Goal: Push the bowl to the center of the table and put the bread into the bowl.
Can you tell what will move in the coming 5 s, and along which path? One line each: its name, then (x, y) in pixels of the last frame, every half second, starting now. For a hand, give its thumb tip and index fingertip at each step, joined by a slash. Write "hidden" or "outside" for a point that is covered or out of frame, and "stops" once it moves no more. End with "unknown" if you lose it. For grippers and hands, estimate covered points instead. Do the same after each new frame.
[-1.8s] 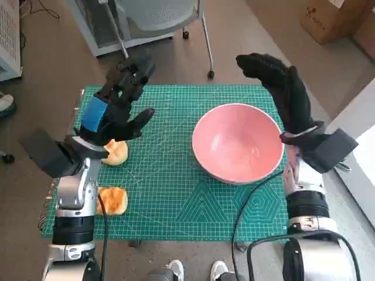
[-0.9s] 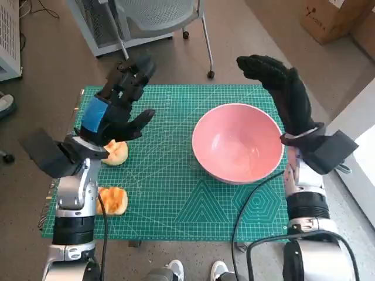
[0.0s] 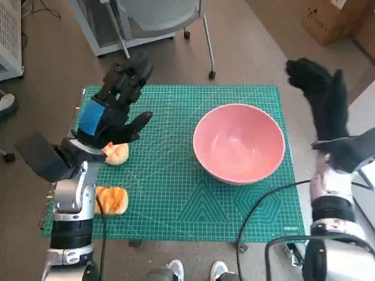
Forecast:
pink bowl: (238, 143) (238, 143) (238, 143) (231, 144) (216, 145) (208, 146) (199, 147) (194, 148) stops
hand on the left: (151, 114)/(150, 66) (150, 114)/(149, 67) (147, 116)/(146, 69) (140, 122)/(138, 74) (133, 128)/(129, 80) (126, 132)/(121, 83) (120, 136)/(112, 85) (112, 141)/(101, 84) (103, 153)/(92, 84) (97, 190)/(105, 121) (101, 217)/(114, 153)
hand on the right: (339, 71)/(299, 60) (333, 83)/(300, 78) (318, 94)/(291, 94) (291, 100)/(267, 102) (273, 96)/(249, 99) (266, 86)/(242, 89) (260, 77)/(235, 80) (268, 65)/(237, 64) (292, 53)/(247, 45) (290, 55)/(239, 47) (284, 54)/(233, 46)

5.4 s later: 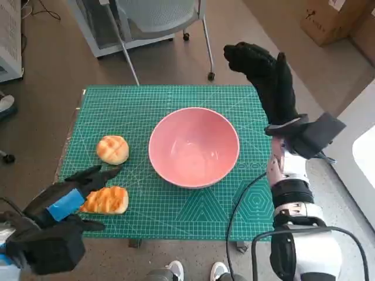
long striped bread: (102, 200) (102, 200) (102, 197) (97, 193) (97, 172) (124, 130) (169, 123) (200, 130) (195, 138) (194, 146) (195, 150)
hand on the left: (104, 227)/(121, 168) (101, 224)/(121, 175) (103, 216)/(121, 175) (99, 211)/(117, 177) (100, 190)/(118, 156) (122, 149)/(147, 111) (164, 140)/(194, 109) (193, 146)/(224, 122) (187, 151)/(220, 123) (176, 152)/(212, 109) (152, 150)/(181, 89)
hand on the right: (281, 53)/(231, 47) (282, 53)/(231, 46) (285, 53)/(234, 46) (287, 53)/(235, 46) (289, 53)/(236, 46) (291, 54)/(238, 47) (296, 58)/(243, 51) (301, 64)/(247, 55) (304, 66)/(250, 56) (302, 66)/(248, 55) (297, 66)/(245, 56)

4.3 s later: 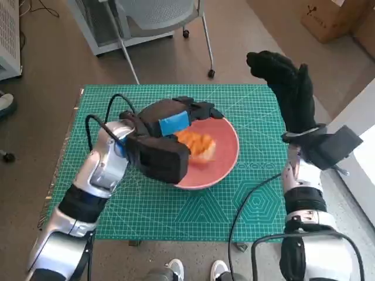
long striped bread: (193, 144) (195, 149) (197, 153) stops
round bread bun: hidden hidden (112, 150) (112, 150) (112, 150) (112, 150) hidden (112, 150) (112, 151) (111, 152) (110, 143)
hand on the left: (185, 152)/(223, 116) (160, 151)/(191, 96) (135, 150)/(160, 75) (117, 157)/(142, 86) (101, 166)/(126, 105) (104, 166)/(127, 113) (111, 164)/(131, 118) (113, 162)/(130, 125) (111, 161)/(128, 130) (108, 161)/(127, 135) (105, 155)/(127, 128)
hand on the right: (304, 66)/(250, 55) (299, 66)/(246, 56) (294, 66)/(243, 57) (293, 66)/(241, 58) (291, 67)/(240, 59) (293, 67)/(242, 60) (297, 66)/(245, 59) stops

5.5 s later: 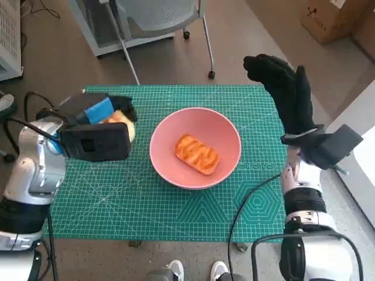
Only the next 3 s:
round bread bun: (116, 127) (156, 125) (178, 136) (199, 147) (214, 155) (213, 141) (213, 141)
hand on the left: (111, 143)/(135, 119) (151, 140)/(176, 116) (164, 144)/(195, 115) (177, 149)/(213, 115) (189, 152)/(229, 112) (179, 139)/(204, 76) (149, 101)/(138, 28)
hand on the right: (301, 67)/(247, 59) (302, 67)/(247, 59) (302, 69)/(248, 59) (303, 70)/(249, 60) (303, 71)/(250, 61) (299, 70)/(247, 60) (292, 66)/(240, 57)

